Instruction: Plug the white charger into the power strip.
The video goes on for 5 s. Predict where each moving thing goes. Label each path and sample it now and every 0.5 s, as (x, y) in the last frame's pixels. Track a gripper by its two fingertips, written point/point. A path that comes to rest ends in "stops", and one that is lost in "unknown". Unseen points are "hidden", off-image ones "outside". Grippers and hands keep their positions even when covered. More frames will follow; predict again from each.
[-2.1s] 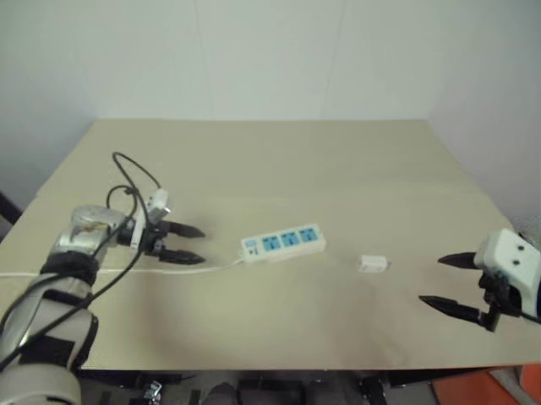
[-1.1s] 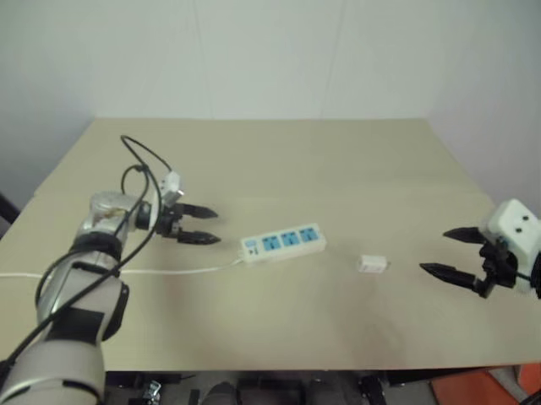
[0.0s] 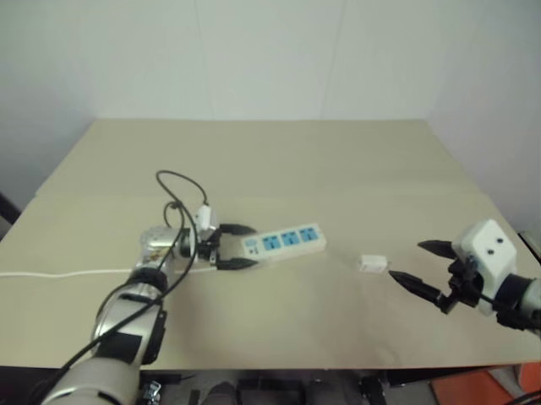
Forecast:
white power strip with blue sockets: (283, 243) (283, 243) (285, 246) (289, 261) (292, 266) (290, 267) (288, 267) (286, 269) (283, 273) stops
white charger: (373, 264) (373, 264) (373, 264) (373, 264) (373, 264) (371, 264) (364, 253) (324, 216) (280, 221) (271, 242) (267, 250)
left gripper: (257, 231)/(259, 262) (261, 233)/(270, 263) (260, 235)/(267, 261) (263, 244)/(267, 273) (266, 248)/(268, 278) (264, 249)/(266, 279) (262, 249)/(264, 279) (260, 251)/(262, 281) (257, 255)/(260, 285) stops
right gripper: (417, 244)/(388, 271) (423, 253)/(393, 279) (416, 252)/(386, 278) (390, 239)/(373, 271) (362, 243)/(361, 275) (354, 250)/(358, 276) (352, 246)/(354, 262) (316, 209)/(313, 220) (271, 209)/(266, 220) (263, 231)/(258, 243) (260, 239)/(255, 251)

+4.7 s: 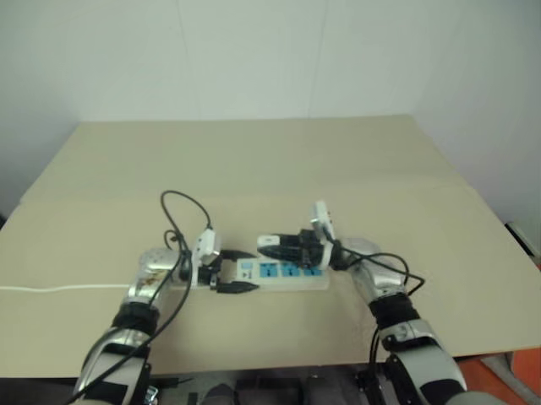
white charger: (269, 248) (266, 251) (269, 253) (270, 254) (272, 257) (270, 258) (267, 258) (266, 258) (267, 259) stops
right gripper: (261, 238)/(257, 250) (259, 240)/(254, 251) (260, 242)/(256, 254) (262, 244)/(257, 256) (264, 246)/(259, 259) (262, 247)/(259, 261) (260, 247)/(256, 262) (260, 246)/(256, 263) (267, 241)/(261, 267) stops

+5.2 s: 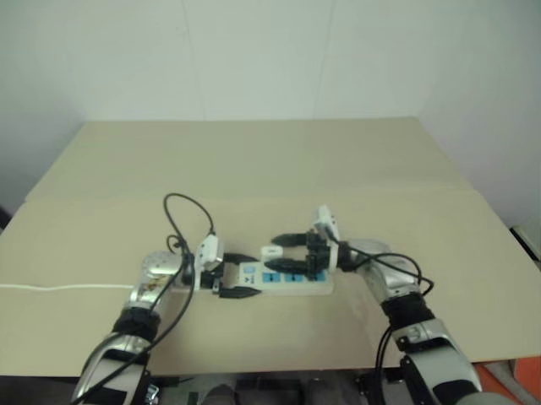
left gripper: (260, 261)/(262, 292) (260, 261)/(262, 291) (260, 261)/(262, 292) (259, 261)/(261, 292) (257, 262)/(260, 293) (257, 262)/(260, 293) (259, 261)/(261, 292) (244, 244)/(241, 281) (219, 235)/(215, 275) (214, 239)/(212, 280) (214, 246)/(214, 289)
right gripper: (270, 240)/(264, 264) (270, 243)/(267, 254) (270, 244)/(268, 255) (270, 247)/(268, 260) (268, 250)/(266, 263) (268, 250)/(265, 263) (270, 246)/(267, 278) (294, 231)/(290, 265) (337, 232)/(332, 268) (363, 246)/(356, 282) (383, 256)/(375, 292)

